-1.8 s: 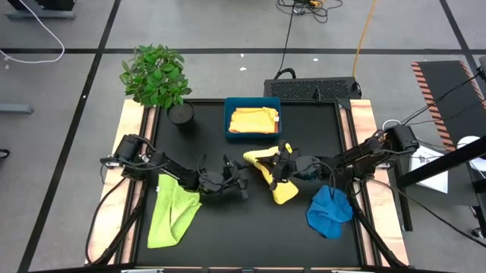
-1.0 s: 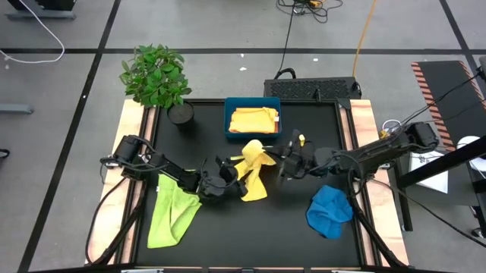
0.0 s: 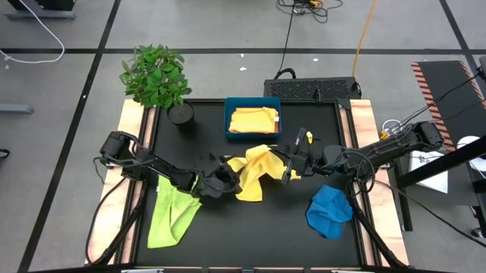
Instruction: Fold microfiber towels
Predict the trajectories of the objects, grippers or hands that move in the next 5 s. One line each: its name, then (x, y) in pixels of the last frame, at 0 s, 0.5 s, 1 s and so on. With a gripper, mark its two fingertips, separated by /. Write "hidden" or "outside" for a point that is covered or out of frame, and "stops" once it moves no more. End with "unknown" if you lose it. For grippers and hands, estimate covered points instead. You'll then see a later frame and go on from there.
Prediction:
yellow microfiber towel: (257, 169) (257, 170) (256, 170) (255, 171) (253, 169) (249, 170) (248, 178) (250, 206) (251, 197) (253, 188) (254, 185)
left gripper: (245, 167)/(235, 155) (239, 165)/(232, 157) (233, 163)/(229, 158) (230, 162)/(228, 160) (223, 161)/(222, 158) (208, 162)/(208, 160) (200, 175)/(200, 172) (199, 191)/(199, 189) (203, 180)/(203, 177) (208, 168)/(207, 166) (209, 169)/(209, 167)
right gripper: (269, 150)/(269, 147) (269, 150)/(269, 147) (269, 151)/(269, 148) (270, 149)/(270, 146) (276, 148)/(276, 145) (285, 154)/(286, 152) (294, 168)/(295, 166) (299, 183)/(300, 180) (295, 175)/(296, 173) (290, 167)/(291, 165) (288, 170)/(289, 168)

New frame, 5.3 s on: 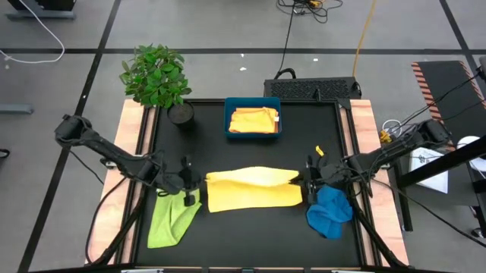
left gripper: (207, 180)/(207, 178) (211, 197)/(210, 194) (212, 200)/(212, 197) (214, 201)/(214, 197) (217, 200)/(217, 193) (218, 191)/(218, 184) (221, 189)/(220, 182) (222, 187)/(224, 180) stops
right gripper: (289, 183)/(290, 180) (293, 190)/(294, 187) (297, 195)/(298, 192) (298, 199)/(298, 194) (297, 199)/(296, 190) (294, 189)/(294, 180) (293, 176)/(296, 167) (291, 176)/(293, 167) (288, 180)/(289, 171) (286, 183)/(286, 174) (283, 182)/(286, 173)

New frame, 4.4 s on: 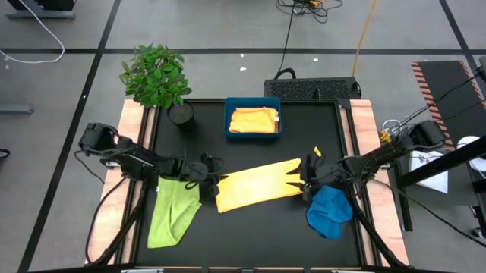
yellow microfiber towel: (260, 185) (260, 184) (260, 183) (260, 182) (264, 179) (264, 179) (265, 179) (266, 179) (268, 180) (271, 175) (273, 170)
left gripper: (224, 184)/(229, 176) (223, 187)/(228, 179) (222, 190)/(226, 182) (221, 193)/(224, 185) (224, 202)/(224, 194) (222, 202)/(219, 194) (229, 204)/(225, 196) (231, 202)/(228, 196) (232, 200)/(230, 196) (243, 188)/(242, 185) (253, 177)/(252, 175)
right gripper: (286, 183)/(286, 174) (284, 183)/(286, 173) (281, 182)/(286, 172) (278, 182)/(286, 171) (281, 174)/(286, 165) (285, 174)/(285, 167) (281, 178)/(280, 173) (274, 190)/(275, 186) (267, 202)/(270, 198) (267, 206)/(268, 197) (267, 207)/(268, 192)

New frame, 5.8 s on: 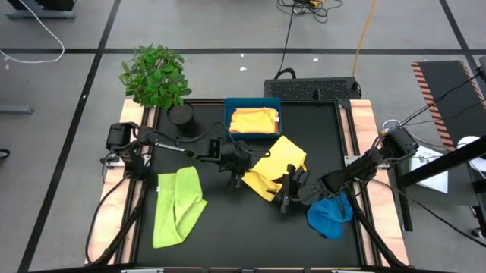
yellow microfiber towel: (274, 169) (274, 168) (274, 168) (274, 168) (273, 171) (268, 178) (259, 194) (261, 190) stops
left gripper: (251, 172)/(249, 170) (251, 171)/(249, 169) (250, 172)/(249, 169) (249, 173)/(248, 171) (246, 184)/(245, 181) (240, 206)/(239, 204) (237, 218)/(237, 215) (247, 184)/(246, 182) (254, 165)/(252, 163) (256, 162)/(253, 160) (253, 173)/(251, 169)
right gripper: (267, 191)/(271, 180) (268, 187)/(272, 178) (269, 186)/(271, 178) (271, 185)/(272, 179) (272, 189)/(273, 187) (272, 206)/(273, 204) (271, 219)/(271, 216) (275, 196)/(276, 193) (277, 185)/(278, 182) (277, 182)/(281, 178) (273, 186)/(275, 181)

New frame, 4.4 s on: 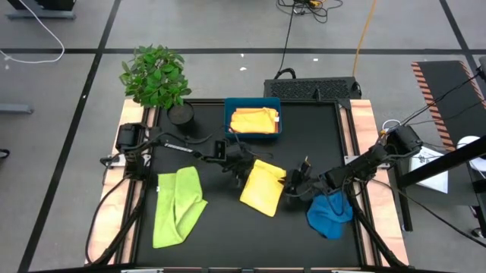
left gripper: (256, 161)/(254, 159) (253, 172)/(252, 167) (250, 183)/(250, 176) (249, 193)/(250, 185) (250, 201)/(250, 195) (246, 208)/(246, 201) (249, 205)/(247, 198) (251, 200)/(251, 195) (247, 208)/(247, 203) stops
right gripper: (278, 181)/(282, 177) (274, 185)/(276, 180) (269, 189)/(270, 183) (266, 187)/(267, 181) (263, 180)/(264, 176) (264, 176)/(264, 171) (264, 176)/(264, 171) (264, 176)/(264, 171) (264, 177)/(264, 172) (264, 183)/(265, 178) (265, 189)/(265, 184)

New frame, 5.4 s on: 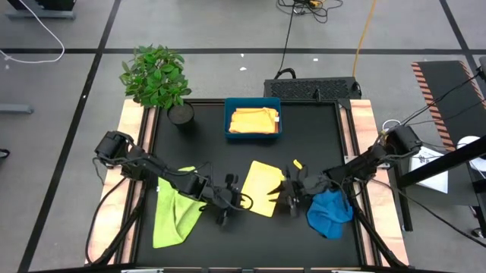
yellow microfiber towel: (262, 188) (262, 188) (262, 187) (263, 185) (261, 182) (257, 180) stops
left gripper: (246, 206)/(245, 199) (252, 210)/(251, 204) (253, 210)/(253, 203) (253, 209)/(254, 201) (254, 207)/(255, 198) (253, 202)/(256, 193) (253, 202)/(256, 194) (252, 201)/(255, 193) (250, 198)/(254, 192) (249, 196)/(253, 190) (247, 195)/(252, 190)
right gripper: (268, 200)/(267, 194) (268, 211)/(277, 201) (267, 209)/(272, 203) (264, 209)/(267, 204) (261, 206)/(263, 201) (257, 200)/(260, 195) (257, 200)/(260, 195) (259, 199)/(262, 193) (263, 197)/(264, 189) (266, 196)/(267, 185) (270, 193)/(268, 183)

